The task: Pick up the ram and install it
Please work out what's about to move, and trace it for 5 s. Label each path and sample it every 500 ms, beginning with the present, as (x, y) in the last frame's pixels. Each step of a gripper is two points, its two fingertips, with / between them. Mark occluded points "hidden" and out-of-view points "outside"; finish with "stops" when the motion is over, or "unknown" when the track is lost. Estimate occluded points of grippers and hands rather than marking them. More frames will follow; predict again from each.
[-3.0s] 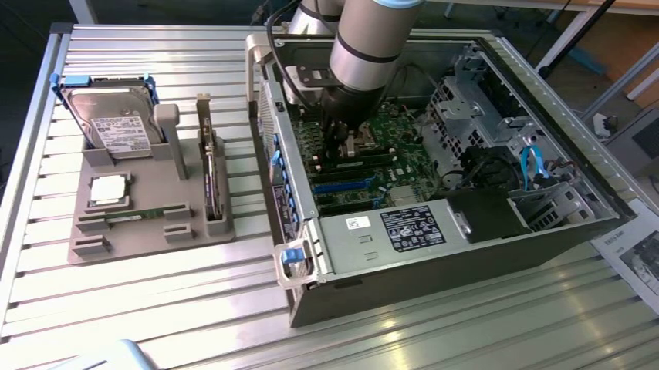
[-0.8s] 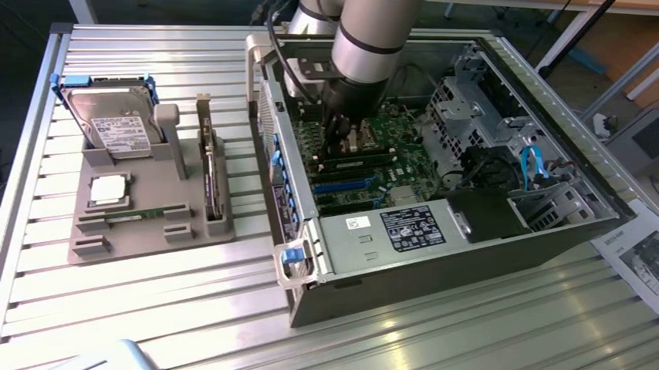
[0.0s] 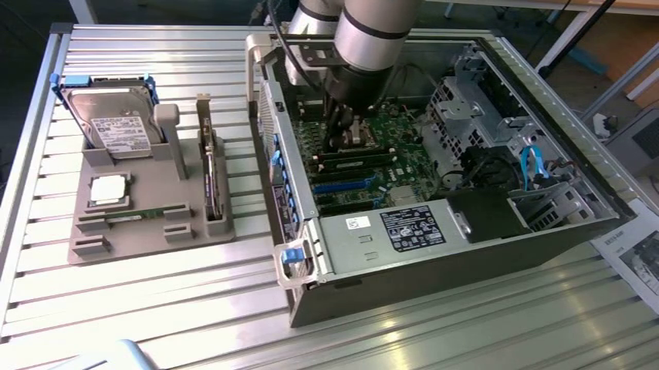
black robot gripper: (328, 151)/(327, 148) (330, 148)/(329, 145) (332, 145)/(331, 142) (334, 143)/(333, 139) (340, 140)/(339, 137) (350, 139)/(349, 136) (360, 138)/(359, 135) (370, 137)/(369, 134) (380, 136)/(379, 133) (386, 136)/(385, 133) (387, 135)/(386, 132)

